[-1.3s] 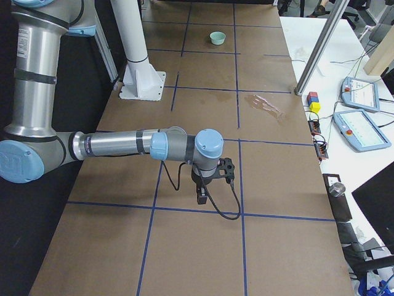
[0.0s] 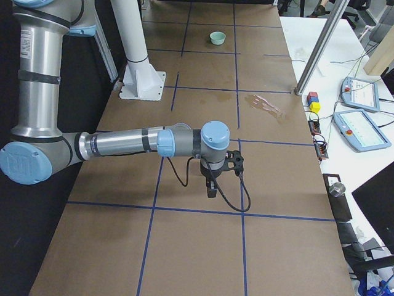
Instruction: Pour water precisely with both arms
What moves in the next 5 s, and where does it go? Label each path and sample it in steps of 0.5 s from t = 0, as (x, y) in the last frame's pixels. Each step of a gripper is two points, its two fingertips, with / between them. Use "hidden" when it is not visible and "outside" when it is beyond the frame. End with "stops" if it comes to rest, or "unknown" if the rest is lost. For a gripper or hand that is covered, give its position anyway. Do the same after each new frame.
pale green bowl: (217, 38) (217, 38) (217, 38) (217, 38) (217, 39) (217, 39) (225, 41) (227, 53) (224, 73) (222, 81) (221, 84)
robot's left gripper: outside/(224, 1) (225, 3)/(224, 7) (220, 18)/(220, 23) (218, 29)/(218, 34) (218, 34)/(219, 37) (219, 36)/(219, 36) (226, 38)/(226, 38) (231, 50)/(231, 50) (225, 71)/(225, 71) (221, 81)/(221, 81) (221, 80)/(222, 82)

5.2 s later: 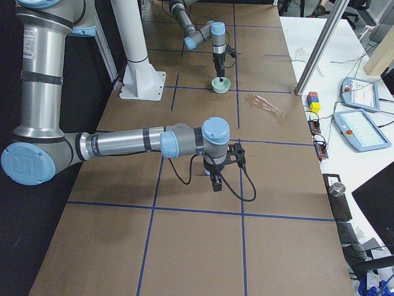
robot's left gripper: (221, 76)/(224, 81) (223, 58)/(225, 65) (224, 52)/(226, 58) stops
robot's right gripper: (212, 168)/(216, 188) (215, 161)/(219, 181) (216, 140)/(218, 158) (209, 138)/(210, 155) (204, 150)/(205, 167) (203, 155)/(204, 171) (203, 161)/(205, 176) (207, 161)/(208, 176) (208, 161)/(210, 175) (211, 160)/(213, 174) (214, 160)/(215, 174)

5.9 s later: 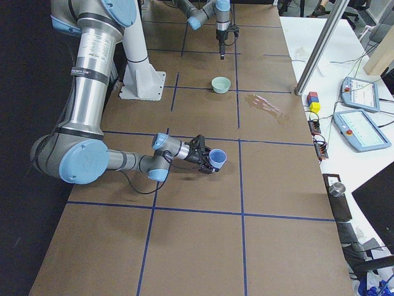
light blue cup: (217, 160) (224, 145) (229, 129) (234, 112) (236, 98) (233, 91) (229, 84) (227, 81) stops
robot's right gripper: (218, 159)/(219, 170) (222, 148)/(226, 158) (232, 128)/(236, 137) (238, 112)/(243, 119) (236, 97)/(241, 102) (232, 89)/(236, 91) (230, 87)/(234, 86) (228, 86)/(232, 83) stops

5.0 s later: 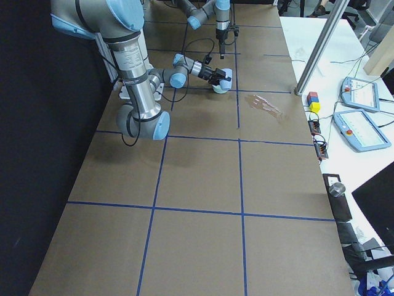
light blue cup: (226, 79) (226, 79) (226, 79) (226, 78) (226, 78) (226, 77) (228, 78) (230, 82) (234, 95) (236, 116) (236, 138)
robot's right gripper: (227, 86)/(231, 81) (227, 86)/(231, 81) (227, 85)/(231, 81) (227, 85)/(231, 80) (227, 85)/(231, 80) (227, 83)/(231, 80) (228, 78)/(232, 80) (231, 81)/(235, 86) (235, 93)/(238, 100) (239, 120)/(242, 129) (240, 143)/(243, 154)

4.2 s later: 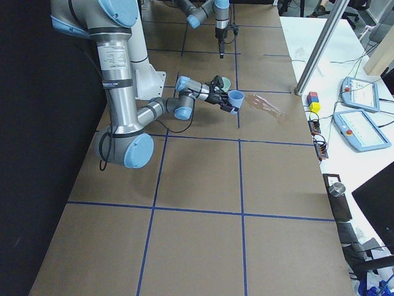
light blue cup: (235, 102) (236, 124) (237, 146) (236, 157) (235, 160) (234, 159) stops
robot's right gripper: (236, 102)/(239, 109) (240, 130)/(243, 140) (239, 149)/(242, 159) (237, 156)/(239, 167) (236, 159)/(238, 170) (236, 158)/(238, 169) (235, 157)/(237, 168) (233, 155)/(236, 168) (231, 154)/(234, 168) (223, 157)/(226, 172) (212, 161)/(217, 177)

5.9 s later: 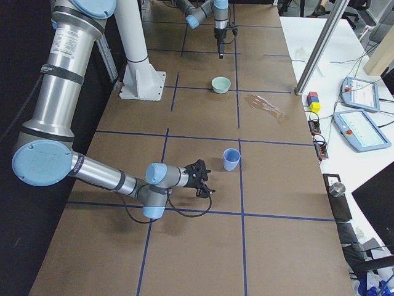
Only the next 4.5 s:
pale green bowl: (221, 85) (221, 85) (221, 85) (221, 85) (221, 85) (221, 85) (221, 85) (222, 83) (224, 81) (231, 59)
robot's left gripper: (222, 53)/(223, 58) (221, 54)/(223, 60) (220, 57)/(222, 63) (221, 60)/(224, 67) (222, 65)/(224, 71) (221, 69)/(224, 76) (221, 76)/(224, 82) (222, 81)/(223, 81) (224, 77)/(224, 77) (231, 57)/(231, 57)
robot's right gripper: (211, 173)/(215, 191) (225, 182)/(229, 201) (231, 192)/(236, 213) (229, 186)/(232, 208) (215, 173)/(217, 193) (198, 176)/(199, 197) stops

